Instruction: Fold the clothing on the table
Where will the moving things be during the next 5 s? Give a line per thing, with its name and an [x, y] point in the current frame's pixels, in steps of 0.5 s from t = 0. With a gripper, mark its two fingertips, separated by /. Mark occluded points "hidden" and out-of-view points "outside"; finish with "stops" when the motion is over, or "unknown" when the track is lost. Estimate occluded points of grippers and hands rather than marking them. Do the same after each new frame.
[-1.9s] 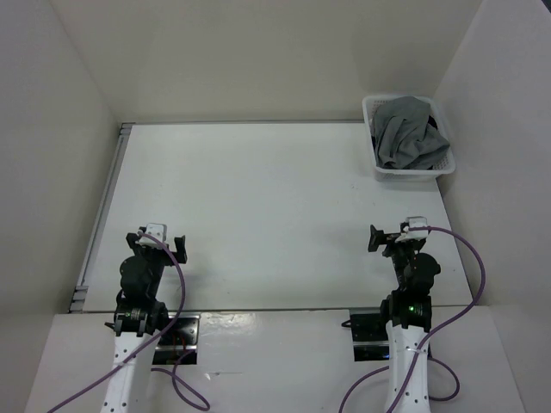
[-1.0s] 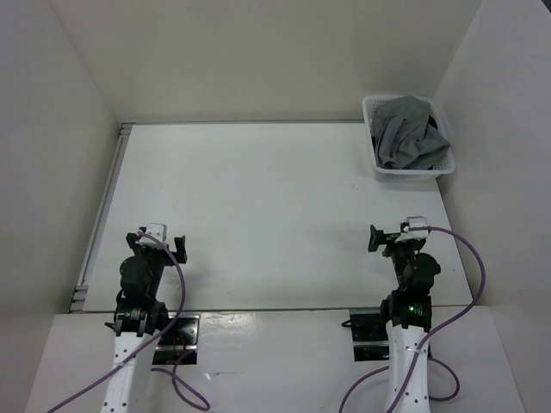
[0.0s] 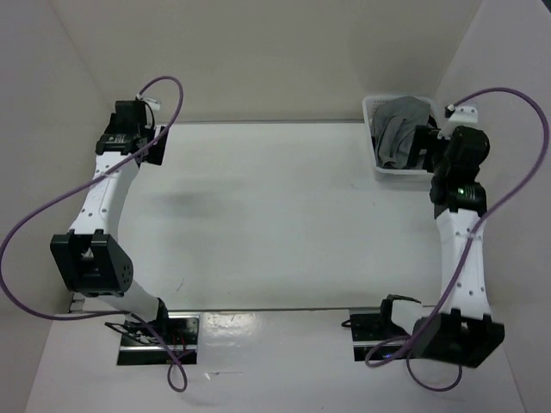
grey pleated skirt: [407, 134] [407, 134] [407, 135] [408, 128] [370, 135] [318, 163] [298, 189] [298, 189] [293, 192] [279, 197] [269, 203]
robot's left gripper: [118, 149]/[150, 156] [131, 173]/[161, 172] [133, 189]/[163, 188] [126, 187]/[157, 187] [122, 188]/[154, 187] [112, 193]/[145, 191] [116, 203]/[148, 200] [105, 206]/[139, 201] [101, 211]/[134, 205] stops
robot's right gripper: [417, 148]/[453, 152] [394, 158]/[420, 160] [377, 152]/[400, 153] [393, 136]/[393, 136] [371, 54]/[371, 54] [348, 81]/[353, 78] [344, 192]/[359, 177] [300, 164]/[317, 150] [295, 179]/[295, 179] [251, 118]/[251, 118] [317, 136]/[326, 130]

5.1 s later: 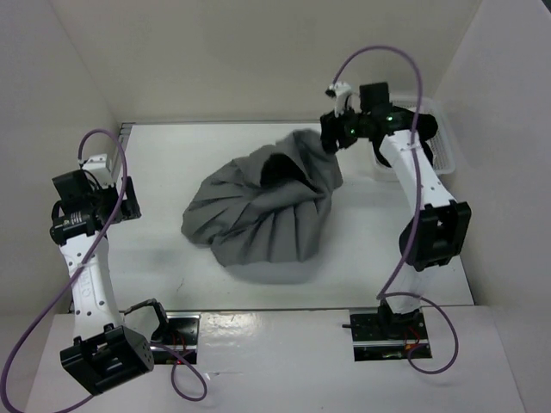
grey pleated skirt: [267, 205] [283, 207] [285, 206] [285, 206] [285, 206] [277, 206] [258, 193] [222, 191] [247, 196] [259, 202] [247, 207]
robot's left gripper: [105, 212]/[137, 206] [106, 211]/[139, 206] [106, 212]/[139, 206] [102, 213]/[135, 207] [99, 213]/[132, 207] [99, 213]/[132, 207] [106, 211]/[139, 207] [109, 210]/[141, 207] [108, 211]/[140, 207] [155, 188]/[179, 198] [209, 179]/[226, 187]
robot's right gripper: [317, 147]/[331, 138] [320, 175]/[343, 159] [305, 199]/[318, 175] [304, 189]/[314, 165] [306, 192]/[310, 177] [293, 150]/[293, 150] [275, 121]/[275, 121] [222, 123]/[222, 123] [248, 105]/[248, 104] [258, 134]/[259, 134] [258, 132]/[259, 132]

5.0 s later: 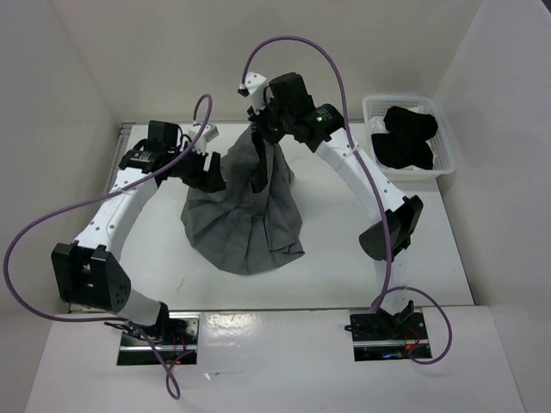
grey pleated skirt: [247, 207] [255, 195] [261, 185] [261, 185] [263, 183] [300, 153] [322, 144] [319, 149] stops
robot's left gripper: [209, 179]/[226, 187] [231, 175]/[246, 175] [258, 176]/[272, 174] [267, 173]/[267, 173] [248, 152]/[248, 152] [179, 67]/[179, 67] [196, 116]/[202, 117] [263, 179]/[278, 187] [247, 186]/[264, 200] [243, 182]/[262, 195] [276, 185]/[291, 200]
robot's right gripper: [258, 132]/[259, 132] [268, 125]/[269, 125] [271, 114]/[272, 114] [270, 114]/[271, 113] [304, 107]/[304, 106] [321, 87]/[322, 87] [323, 89]/[323, 88] [316, 91]/[316, 91] stops

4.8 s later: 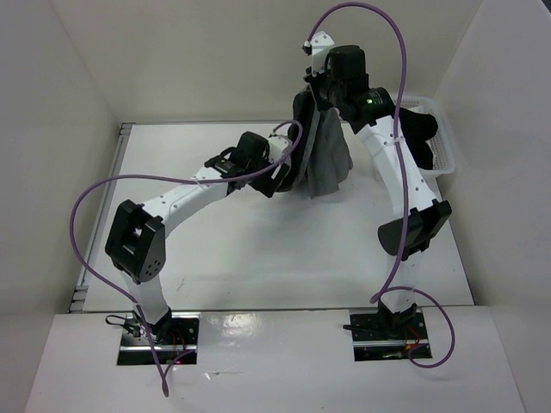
grey pleated skirt: [317, 149] [318, 149] [318, 149] [318, 150] [322, 151] [310, 150] [279, 147] [218, 183] [200, 199] stops
robot's left gripper: [260, 175]/[278, 189] [278, 190]/[294, 206] [271, 180]/[287, 196] [272, 188]/[285, 201] [282, 189]/[282, 189] [239, 120]/[239, 120] [217, 112]/[217, 112] [201, 124]/[201, 124] [196, 134]/[196, 134] [189, 133]/[189, 133] [190, 134]/[190, 134]
robot's right gripper: [314, 93]/[315, 93] [315, 93]/[316, 93] [315, 95]/[316, 94] [315, 95]/[316, 95] [319, 96]/[320, 96] [326, 106]/[327, 106] [319, 109]/[345, 91] [322, 117]/[353, 95] [280, 168]/[294, 152] [256, 188]/[263, 174] [240, 198]/[245, 183]

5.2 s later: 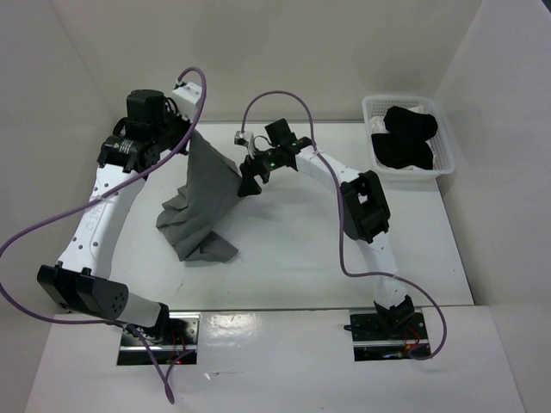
grey pleated skirt: [201, 201] [201, 201] [203, 199] [218, 190] [223, 197] [228, 203] [232, 206] [232, 196] [238, 183] stops
robot's left gripper: [190, 134]/[190, 134] [190, 134]/[190, 134] [190, 135]/[190, 135] [187, 131]/[187, 131] [187, 128]/[187, 128] [163, 145]/[163, 145] [189, 153]/[189, 153] [194, 141]/[194, 141] [162, 117]/[189, 120] [188, 158]/[213, 164] [198, 189]/[221, 196]
robot's right gripper: [238, 195]/[244, 179] [238, 194]/[243, 180] [235, 195]/[235, 194] [260, 151]/[260, 151] [277, 148]/[277, 148] [284, 152]/[284, 152] [277, 165]/[277, 165] [290, 157]/[290, 157] [296, 136]/[316, 127] [309, 153]/[328, 142] [309, 187]/[324, 178]

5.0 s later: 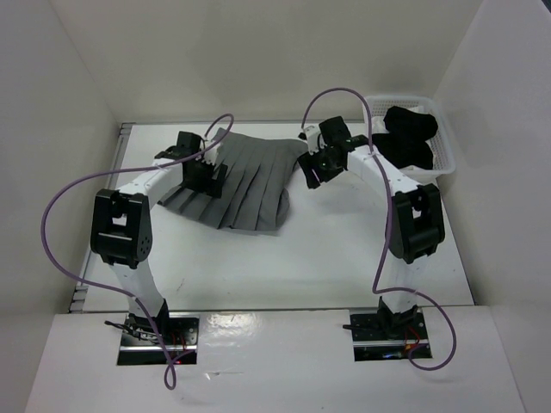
grey pleated skirt: [238, 183] [238, 183] [238, 183] [243, 193] [252, 204] [253, 204] [254, 204] [261, 203] [268, 202] [267, 205] [264, 206]
robot's left gripper: [198, 189]/[220, 196] [197, 190]/[218, 197] [195, 194]/[216, 201] [195, 193]/[215, 200] [194, 192]/[215, 199] [189, 194]/[210, 201] [185, 193]/[207, 200] [188, 201]/[209, 209] [209, 209]/[224, 219] [220, 225]/[232, 234] [217, 230]/[232, 241]
robot's right gripper: [308, 187]/[322, 178] [286, 210]/[297, 204] [279, 210]/[279, 210] [300, 169]/[300, 169] [296, 242]/[304, 218] [298, 224]/[314, 207] [291, 225]/[309, 211] [292, 223]/[311, 210] [311, 200]/[333, 190] [309, 184]/[331, 174] [301, 180]/[322, 169]

